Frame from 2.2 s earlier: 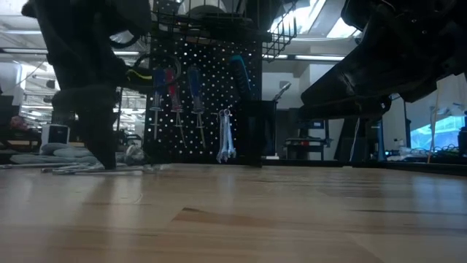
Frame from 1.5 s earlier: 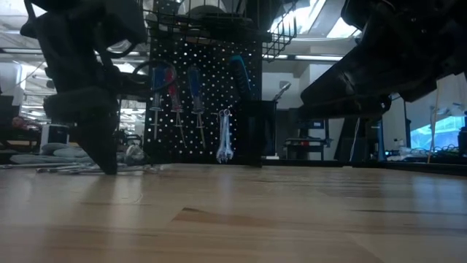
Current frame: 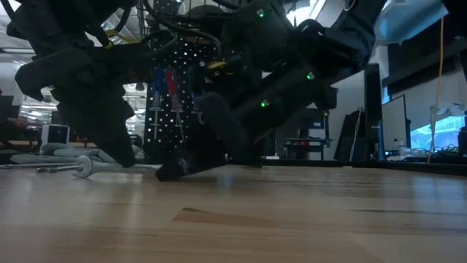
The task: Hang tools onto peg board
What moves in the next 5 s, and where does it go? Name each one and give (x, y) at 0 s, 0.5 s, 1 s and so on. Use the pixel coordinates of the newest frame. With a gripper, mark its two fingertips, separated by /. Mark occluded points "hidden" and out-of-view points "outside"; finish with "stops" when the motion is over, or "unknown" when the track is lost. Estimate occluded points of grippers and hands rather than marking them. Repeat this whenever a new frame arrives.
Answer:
silver combination wrench: (125, 169) (126, 169) (126, 169) (182, 133) (193, 127) (204, 121) (204, 125) (231, 135) (229, 137) (229, 137) (217, 137)
left gripper: (128, 167)/(133, 164) (127, 168)/(133, 165) (123, 178)/(130, 175) (171, 141)/(175, 137) (184, 133)/(189, 129) (197, 126)/(202, 121) (201, 129)/(196, 125) (207, 133)/(188, 131) (172, 133)/(158, 131) (89, 148)/(74, 147) (68, 169)/(53, 168)
right gripper: (157, 177)/(162, 170) (161, 176)/(163, 172) (161, 176)/(163, 172) (275, 95)/(273, 89) (302, 95)/(300, 89) (329, 95)/(327, 90) (334, 95)/(332, 90) stops

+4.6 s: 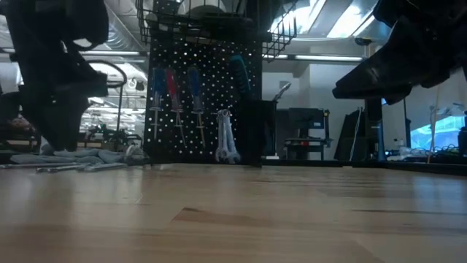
silver combination wrench: (229, 137) (217, 137) (218, 137) (220, 137) (220, 137) (221, 137) stops
silver combination wrench: (64, 169) (60, 169) (52, 171) (50, 184) (50, 187) (50, 187) (49, 186) (48, 184) (48, 181) (51, 180) (52, 180)
silver combination wrench: (107, 167) (115, 168) (153, 170) (165, 170) stops
silver combination wrench: (99, 167) (108, 168) (143, 169) (153, 169) stops
left gripper: (73, 151)/(58, 150) (64, 170)/(51, 168) (48, 174)/(44, 172) (46, 183)/(48, 180) (52, 164)/(58, 161) (41, 163)/(48, 159) (38, 163)/(46, 159) (39, 160)/(49, 157) (34, 152)/(54, 152) (8, 172)/(36, 180) (15, 188)/(35, 188)
right gripper: (335, 96)/(333, 91) (336, 97)/(333, 92) (330, 96)/(328, 91) (299, 92)/(298, 86) (187, 112)/(188, 106) (124, 135)/(126, 130) (107, 160)/(108, 155) (109, 178)/(106, 173) (111, 179)/(108, 173) stops

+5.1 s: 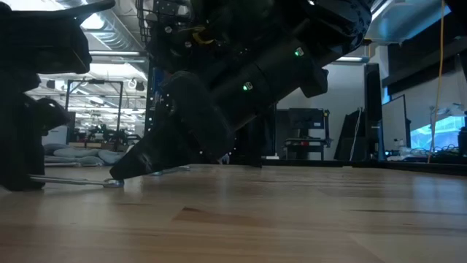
silver combination wrench: (53, 180) (57, 179) (118, 136) (193, 111) (215, 112) (217, 115) (210, 121) (209, 126) (222, 134) (224, 134) (219, 133)
left gripper: (19, 191)/(36, 188) (31, 190)/(41, 187) (102, 146)/(108, 141) (184, 117)/(189, 113) (210, 116)/(208, 112) (214, 119)/(209, 116) (208, 126)/(203, 122) (204, 128)/(196, 125) (201, 132)/(181, 131) (176, 146)/(157, 145) (171, 163)/(157, 161)
right gripper: (114, 178)/(110, 172) (169, 122)/(170, 116) (265, 102)/(264, 96) (326, 95)/(324, 90) (340, 94)/(338, 88) (341, 94)/(338, 89) (341, 95)/(338, 90) (341, 95)/(339, 90) (342, 95)/(339, 90) (342, 96)/(339, 91) (341, 92)/(338, 87)

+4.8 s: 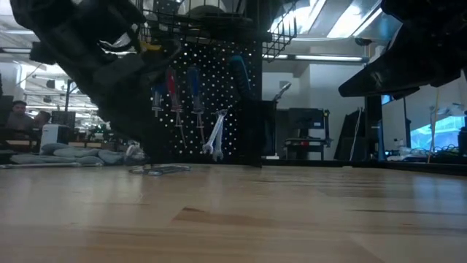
silver combination wrench: (215, 132) (225, 133) (231, 134) (228, 134) (224, 134) (220, 134) (217, 133) (216, 133) (225, 134) stops
silver combination wrench: (168, 170) (174, 172) (174, 175) (169, 178) (169, 178) (168, 178) (168, 178) (173, 175) (180, 171) stops
left gripper: (171, 159)/(151, 158) (172, 170)/(167, 166) (167, 177)/(172, 172) (160, 177)/(165, 173) (163, 178)/(169, 173) (169, 180)/(176, 174) (173, 182)/(180, 175) (178, 178)/(183, 172) (185, 173)/(190, 168) (187, 173)/(192, 167) (190, 171)/(194, 166)
right gripper: (342, 96)/(339, 91) (339, 86)/(336, 81) (305, 95)/(304, 89) (239, 140)/(238, 135) (210, 175)/(207, 169) (210, 175)/(207, 170) (214, 175)/(211, 170) (229, 170)/(225, 164) (240, 162)/(234, 155) (232, 172)/(226, 162) (222, 178)/(219, 170)

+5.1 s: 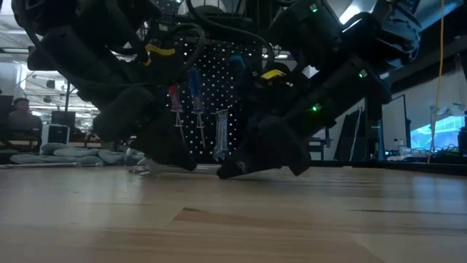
silver combination wrench: (184, 169) (184, 169) (182, 167) (204, 140) (211, 116) (211, 110) (211, 116) (211, 125) (217, 133) (228, 134) (224, 135)
left gripper: (190, 171)/(195, 166) (184, 179)/(190, 173) (182, 178)/(187, 172) (204, 149)/(208, 144) (210, 123)/(215, 118) (210, 116)/(214, 110) (208, 119)/(208, 114) (205, 122)/(197, 119) (198, 127)/(183, 124) (177, 147)/(160, 145) (168, 168)/(164, 165)
right gripper: (220, 178)/(218, 172) (220, 178)/(217, 172) (255, 154)/(250, 149) (316, 83)/(312, 77) (340, 102)/(337, 96) (339, 118)/(336, 112) (336, 118)/(333, 112) (336, 119)/(333, 113) (336, 120)/(333, 113) (334, 117)/(331, 111) (329, 114)/(326, 108)

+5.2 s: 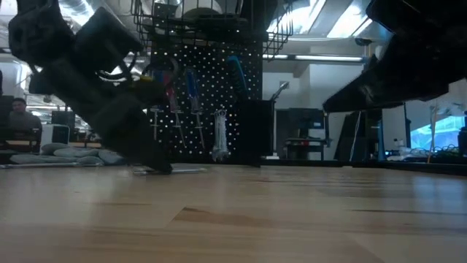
silver combination wrench: (170, 172) (178, 178) (181, 180) (181, 179) (172, 179) (171, 179) (178, 177) (189, 175) (200, 171) (203, 165) (205, 152)
left gripper: (166, 175)/(170, 170) (164, 176)/(175, 171) (167, 159)/(179, 154) (168, 162)/(178, 156) (174, 169)/(180, 163) (170, 183)/(181, 175) (187, 182)/(196, 174) (197, 180)/(204, 173) (208, 175)/(214, 170) (215, 167)/(219, 161) (215, 148)/(219, 143)
right gripper: (326, 112)/(323, 106) (281, 107)/(278, 100) (239, 150)/(236, 145) (229, 175)/(225, 170) (220, 175)/(217, 170) (219, 175)/(216, 170) (219, 175)/(216, 170) (223, 173)/(220, 168) (239, 165)/(236, 160) (258, 159)/(255, 154) (263, 156)/(260, 150)

